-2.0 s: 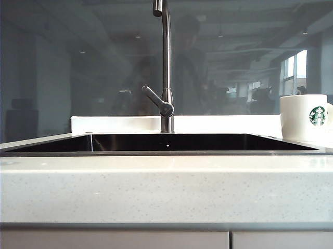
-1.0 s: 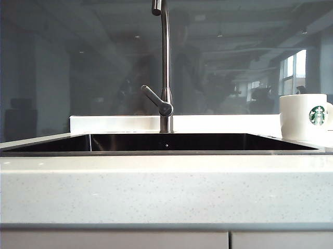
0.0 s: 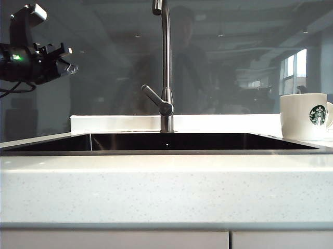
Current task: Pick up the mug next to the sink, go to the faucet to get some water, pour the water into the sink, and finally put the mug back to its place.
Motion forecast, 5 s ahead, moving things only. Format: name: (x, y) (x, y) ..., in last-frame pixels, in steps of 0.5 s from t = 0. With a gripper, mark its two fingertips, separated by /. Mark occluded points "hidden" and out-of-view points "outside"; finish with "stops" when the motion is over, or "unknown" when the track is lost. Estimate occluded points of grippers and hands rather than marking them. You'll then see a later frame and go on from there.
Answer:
white Starbucks mug: (305, 117) (305, 117) (305, 117) (304, 115) (300, 100) (211, 54) (167, 44) (160, 47) (158, 38) stops
robot's left gripper: (75, 66)/(76, 65) (78, 62)/(79, 62) (81, 64)/(82, 64) (81, 64)/(82, 64) (81, 69)/(82, 69) (108, 90)/(116, 87) (140, 92)/(144, 89) (151, 85)/(155, 82) (155, 88)/(156, 83) stops
robot's right gripper: outside outside (328, 108)/outside outside (331, 104)/outside (238, 64)/(239, 64) (197, 50)/(199, 50) (185, 51)/(187, 51) (186, 38)/(188, 38) stops

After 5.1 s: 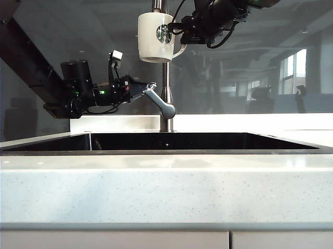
white Starbucks mug: (158, 37) (158, 38) (159, 38) (159, 40) (167, 44) (191, 49) (209, 60) (210, 57) (210, 54) (210, 53) (213, 50)
robot's left gripper: (154, 86)/(156, 83) (148, 89)/(151, 86) (148, 91)/(152, 88) (144, 93)/(151, 93) (133, 93)/(138, 90) (127, 95)/(128, 91) (127, 85)/(127, 85) (124, 74)/(124, 74) stops
robot's right gripper: (186, 39)/(188, 39) (186, 39)/(188, 39) (186, 39)/(188, 39) (186, 40)/(188, 40) (194, 44)/(196, 44) (217, 34)/(218, 33) (215, 34)/(215, 32) (213, 31)/(213, 29) (209, 28)/(209, 26) (203, 27)/(203, 25) (204, 21)/(203, 19)

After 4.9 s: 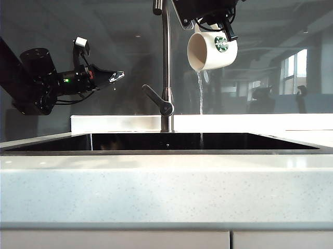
white Starbucks mug: (212, 49) (217, 52) (222, 55) (261, 68) (287, 87) (308, 106) (311, 112) (304, 115) (308, 115) stops
robot's right gripper: (204, 21)/(203, 19) (204, 21)/(203, 19) (238, 40)/(240, 38) (298, 65)/(300, 64) outside outside outside outside outside outside outside

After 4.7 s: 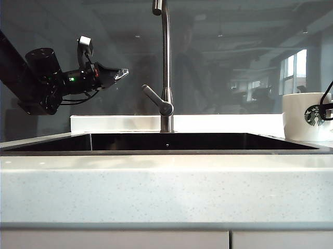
robot's left gripper: (128, 70)/(128, 70) (128, 70)/(128, 70) (128, 70)/(128, 70) (130, 70)/(130, 70) (131, 74)/(131, 73) (133, 74)/(133, 74) (91, 27)/(92, 26) outside outside outside outside

